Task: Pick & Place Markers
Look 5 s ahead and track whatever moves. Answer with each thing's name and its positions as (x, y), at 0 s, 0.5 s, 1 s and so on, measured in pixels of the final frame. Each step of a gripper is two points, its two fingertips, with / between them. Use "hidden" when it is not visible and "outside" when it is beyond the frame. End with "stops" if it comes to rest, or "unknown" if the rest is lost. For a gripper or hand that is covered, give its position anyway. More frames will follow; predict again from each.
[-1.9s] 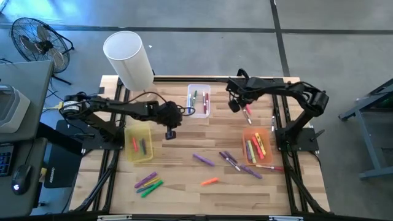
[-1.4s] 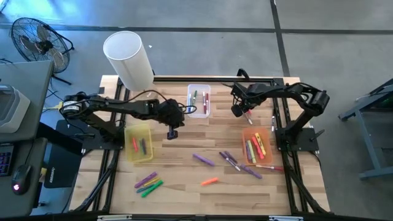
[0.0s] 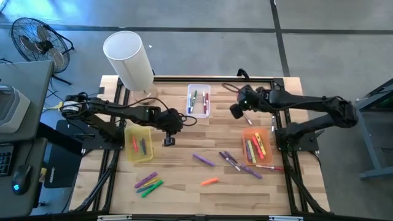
pink highlighter: hidden hidden (210, 119) (205, 120) (199, 122) (199, 122) (199, 122) (198, 122) (198, 123) (173, 123) hidden
robot's left gripper: (180, 131)/(180, 131) (197, 131)/(197, 131) (204, 129)/(203, 132) (207, 125)/(205, 134) (208, 124)/(206, 133) (207, 127)/(207, 129) (207, 128)/(207, 129) (206, 128)/(206, 130) (204, 127)/(204, 128) (180, 125)/(180, 126) (142, 138)/(143, 139)
robot's right gripper: (239, 101)/(240, 101) (219, 113)/(220, 112) (208, 122)/(209, 121) (201, 125)/(202, 124) (199, 124)/(200, 122) (199, 124)/(200, 123) (199, 125)/(200, 123) (199, 126)/(200, 122) (202, 125)/(206, 119) (210, 128)/(213, 122) (210, 126)/(213, 121)

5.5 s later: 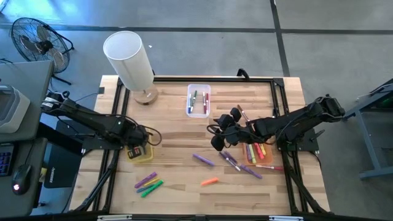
robot's left gripper: (135, 143)/(135, 145) (136, 141)/(137, 147) (149, 138)/(150, 143) (156, 150)/(156, 156) (146, 170)/(148, 176) (138, 182)/(140, 188) (136, 181)/(139, 187) (138, 179)/(140, 185) (140, 177)/(142, 182) (142, 175)/(144, 180) (143, 175)/(145, 179)
robot's right gripper: (210, 126)/(213, 121) (210, 126)/(213, 121) (210, 126)/(213, 121) (210, 128)/(213, 123) (208, 137)/(211, 132) (206, 137)/(209, 132) stops

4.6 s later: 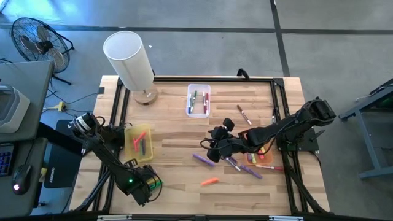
thick purple marker: (146, 180) hidden hidden (174, 165) (197, 152) (215, 142) (216, 136) (209, 133) (203, 131) stops
robot's left gripper: (142, 174)/(144, 180) (144, 176)/(145, 178) (143, 174)/(144, 177) (163, 169)/(164, 172) (194, 149)/(194, 152) (215, 142)/(215, 145) (218, 135)/(217, 138) (208, 130)/(208, 133) (203, 132)/(204, 136) stops
robot's right gripper: (205, 138)/(208, 133) (205, 138)/(208, 133) (205, 138)/(208, 133) (204, 138)/(207, 132) (210, 144)/(213, 138) (228, 149)/(231, 142) (227, 143)/(231, 137) (212, 139)/(216, 132) (203, 135)/(205, 128) (199, 131)/(200, 127) (199, 132)/(200, 128)

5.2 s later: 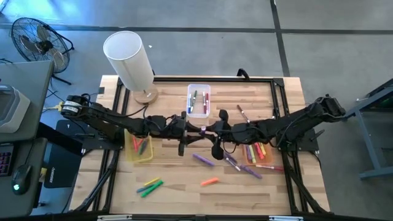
thick purple marker: (203, 131) (219, 130) (245, 134) (254, 142) (255, 145) (255, 149) stops
robot's left gripper: (204, 132)/(204, 137) (190, 118)/(192, 127) (166, 122)/(169, 131) (164, 124)/(167, 132) (164, 124)/(167, 132) (164, 124)/(167, 131) stops
robot's right gripper: (200, 132)/(200, 129) (213, 128)/(214, 125) (248, 136)/(250, 134) (257, 142)/(260, 141) (256, 145)/(260, 143) (251, 130)/(256, 127) (261, 111)/(266, 110) (270, 118)/(275, 117) (269, 125)/(274, 125) (270, 122)/(270, 122) (273, 119)/(274, 119)

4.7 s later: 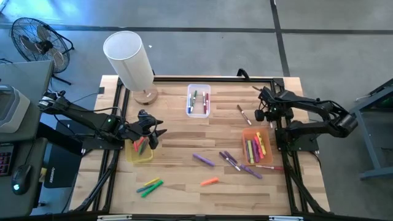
black-capped thin marker: (271, 118) hidden hidden hidden (203, 103) stops
robot's left gripper: (164, 122)/(167, 130) (165, 121)/(168, 129) (166, 122)/(170, 130) (168, 124)/(171, 132) (168, 125)/(171, 133) (169, 126)/(171, 134) (180, 133)/(181, 142) (195, 145)/(193, 154) (204, 157)/(201, 163) (204, 155)/(202, 158) (204, 154)/(203, 156)
robot's right gripper: (270, 120)/(271, 120) (270, 114)/(271, 114) (231, 100)/(232, 100) (200, 100)/(201, 100) (198, 103)/(201, 102) (197, 105)/(200, 102) (217, 124)/(219, 120) (226, 134)/(228, 130) stops

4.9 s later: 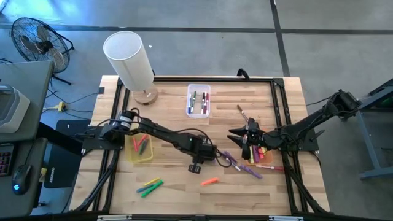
lavender highlighter: hidden (209, 144) (196, 126) (197, 128) (198, 130) (198, 130) (201, 129) (211, 126) hidden hidden hidden
robot's left gripper: (202, 154)/(202, 156) (208, 143)/(208, 145) (197, 126)/(198, 129) (198, 130)/(199, 133) (198, 131)/(198, 134) (198, 131)/(198, 134) (198, 130)/(199, 136) (194, 131)/(194, 141) (188, 134)/(189, 143) (179, 140)/(180, 150) (174, 141)/(175, 150)
robot's right gripper: (227, 136)/(228, 132) (227, 136)/(229, 131) (226, 134)/(227, 129) (207, 136)/(209, 129) (194, 131)/(197, 121) (194, 127)/(195, 125) (193, 128)/(194, 125) (214, 120)/(216, 118) (253, 127)/(255, 126) (253, 140)/(256, 138) (251, 139)/(255, 136)

